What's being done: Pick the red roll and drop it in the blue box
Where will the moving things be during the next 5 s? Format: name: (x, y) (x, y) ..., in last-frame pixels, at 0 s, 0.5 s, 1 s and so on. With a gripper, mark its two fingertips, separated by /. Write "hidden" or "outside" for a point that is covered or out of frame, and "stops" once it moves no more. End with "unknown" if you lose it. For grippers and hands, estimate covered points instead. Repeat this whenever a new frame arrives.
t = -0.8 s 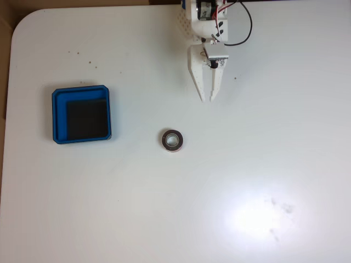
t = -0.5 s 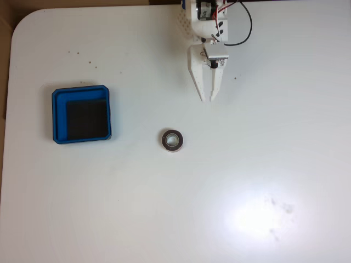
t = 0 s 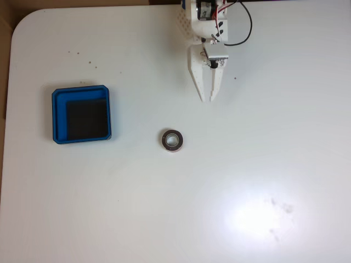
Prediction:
red tape roll: (172, 141) (172, 141) (172, 141) (172, 141) (172, 141) (172, 141) (172, 141) (172, 141) (174, 139) (172, 137) (163, 137)
gripper: (206, 99)/(206, 99) (173, 95)/(173, 95) (165, 93)/(165, 93) (163, 98)/(163, 98) (158, 124)/(158, 124) (157, 139)/(157, 139) (159, 140)/(166, 146) (159, 141)/(167, 148) (160, 141)/(167, 148) (160, 140)/(166, 146) (159, 140)/(159, 140)

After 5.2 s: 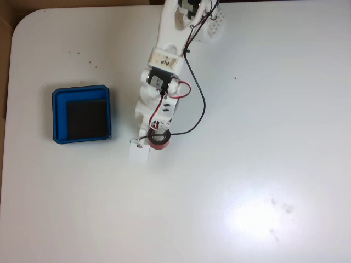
red tape roll: (159, 137) (126, 106) (89, 115) (80, 113) (81, 114) (84, 116) stops
gripper: (148, 138)/(148, 139) (113, 106)/(113, 106) (76, 112)/(76, 112) (67, 108)/(67, 108) (65, 107)/(65, 107) (65, 107)/(65, 110) (64, 87)/(64, 91) (92, 65)/(93, 68) (122, 73)/(124, 75) (160, 93)/(164, 93) (207, 100)/(211, 100)

